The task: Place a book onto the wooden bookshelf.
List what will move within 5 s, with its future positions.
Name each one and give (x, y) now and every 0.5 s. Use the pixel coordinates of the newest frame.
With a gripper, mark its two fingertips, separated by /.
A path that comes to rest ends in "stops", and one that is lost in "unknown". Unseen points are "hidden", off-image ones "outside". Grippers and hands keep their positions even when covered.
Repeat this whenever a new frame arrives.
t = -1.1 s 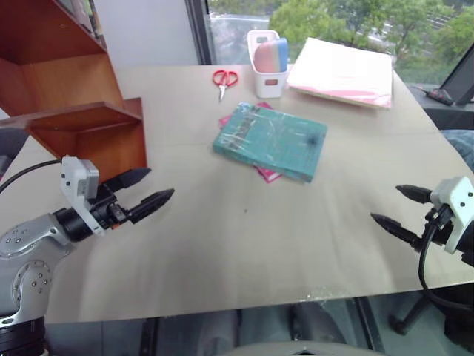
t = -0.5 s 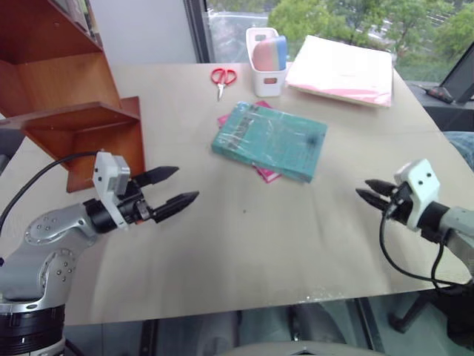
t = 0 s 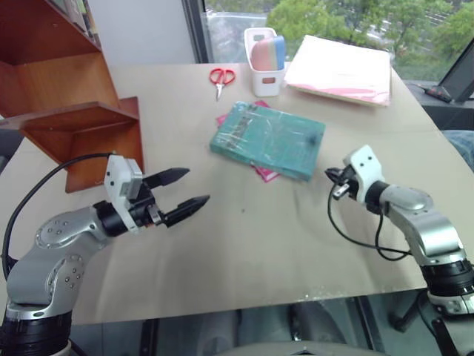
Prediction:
teal book: (268, 139) (262, 137) (254, 134) (249, 132) (250, 131) (250, 131) (250, 131) (246, 119) (234, 90) (184, 42) (84, 71)
left gripper: (190, 170)/(210, 196) (194, 176)/(211, 206) (200, 183)/(214, 216) (188, 189)/(201, 223) (193, 171)/(203, 192) (231, 147)/(227, 158) (245, 137)/(240, 150) (239, 132)/(237, 141) (228, 108)/(227, 115) (171, 46)/(175, 55) (73, 63)/(76, 76)
right gripper: (326, 170)/(325, 172) (304, 166)/(303, 169) (291, 164)/(290, 166) (285, 164)/(285, 166) (306, 166)/(296, 180) (339, 167)/(315, 200) (358, 172)/(329, 205) (357, 164)/(327, 198) (350, 151)/(320, 185) (335, 137)/(309, 171) (320, 128)/(297, 164)

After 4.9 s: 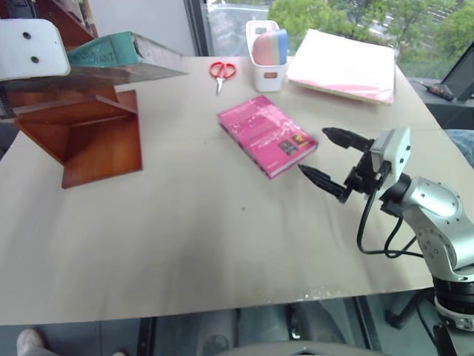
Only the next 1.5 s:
teal book: (93, 65) (48, 93) (59, 90) (59, 92)
left gripper: (80, 58)/(83, 70) (46, 83)/(49, 99) (48, 70)/(70, 95) (213, 144)/(237, 163)
right gripper: (321, 130)/(298, 165) (316, 121)/(293, 161) (310, 115)/(290, 162) (343, 174)/(323, 204)

